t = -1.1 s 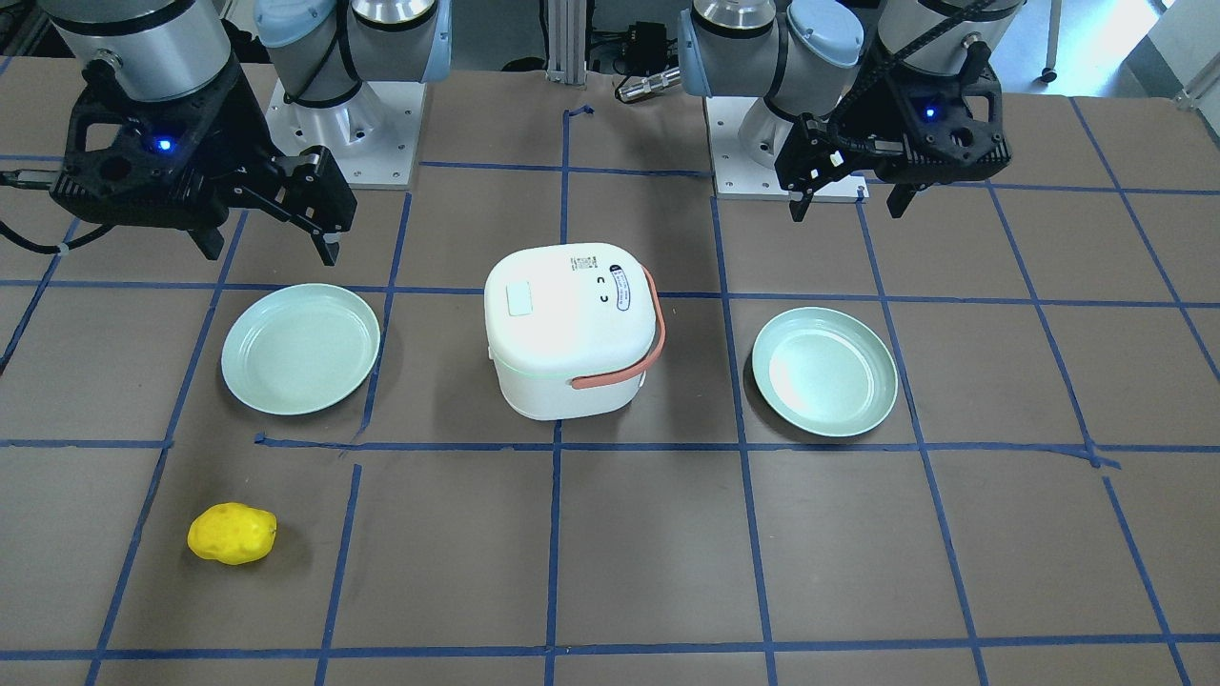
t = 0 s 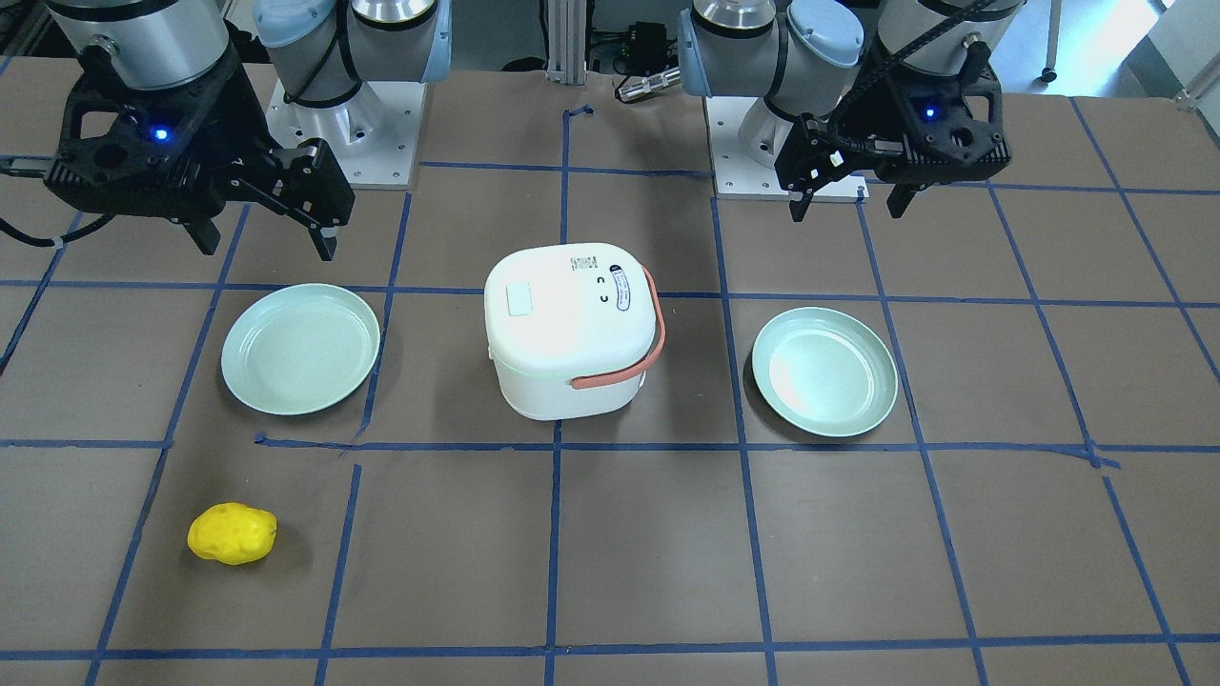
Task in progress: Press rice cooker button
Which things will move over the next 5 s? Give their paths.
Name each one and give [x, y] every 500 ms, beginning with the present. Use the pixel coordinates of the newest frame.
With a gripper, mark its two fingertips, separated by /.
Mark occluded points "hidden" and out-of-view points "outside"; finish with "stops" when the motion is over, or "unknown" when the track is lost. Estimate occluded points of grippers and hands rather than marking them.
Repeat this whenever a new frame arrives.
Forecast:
white rice cooker lid: [568, 305] [568, 305] [568, 305] [568, 305] [568, 305] [568, 305] [568, 305] [568, 305] [574, 297] [588, 280] [602, 264]
left gripper: [208, 252]/[326, 259] [210, 254]/[329, 261] [213, 257]/[331, 263] [230, 264]/[332, 269] [284, 274]/[358, 279] [392, 290]/[430, 292] [487, 303]/[494, 303] [505, 300]/[511, 300] [487, 294]/[511, 294] [428, 282]/[492, 284] [369, 271]/[472, 273]

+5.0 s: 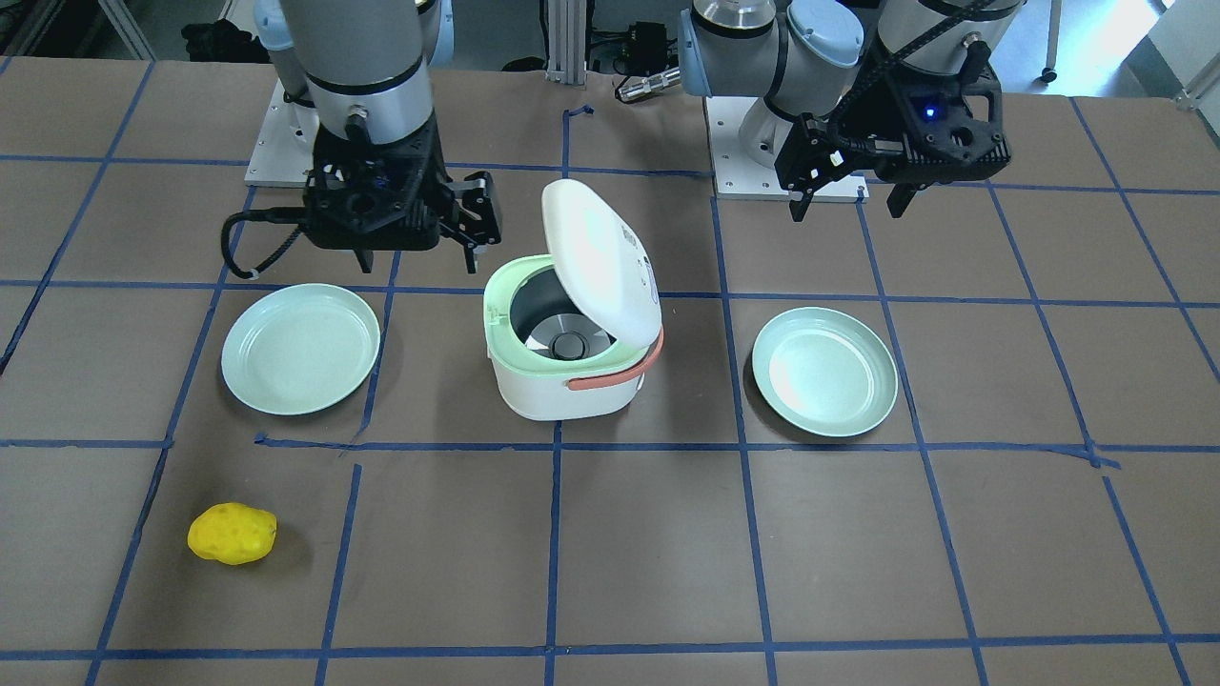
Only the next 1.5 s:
white rice cooker lid: [602, 263] [620, 258] [637, 252] [646, 250]
left gripper: [366, 271]/[471, 272] [297, 266]/[409, 266] [228, 261]/[346, 260] [193, 259]/[315, 257]

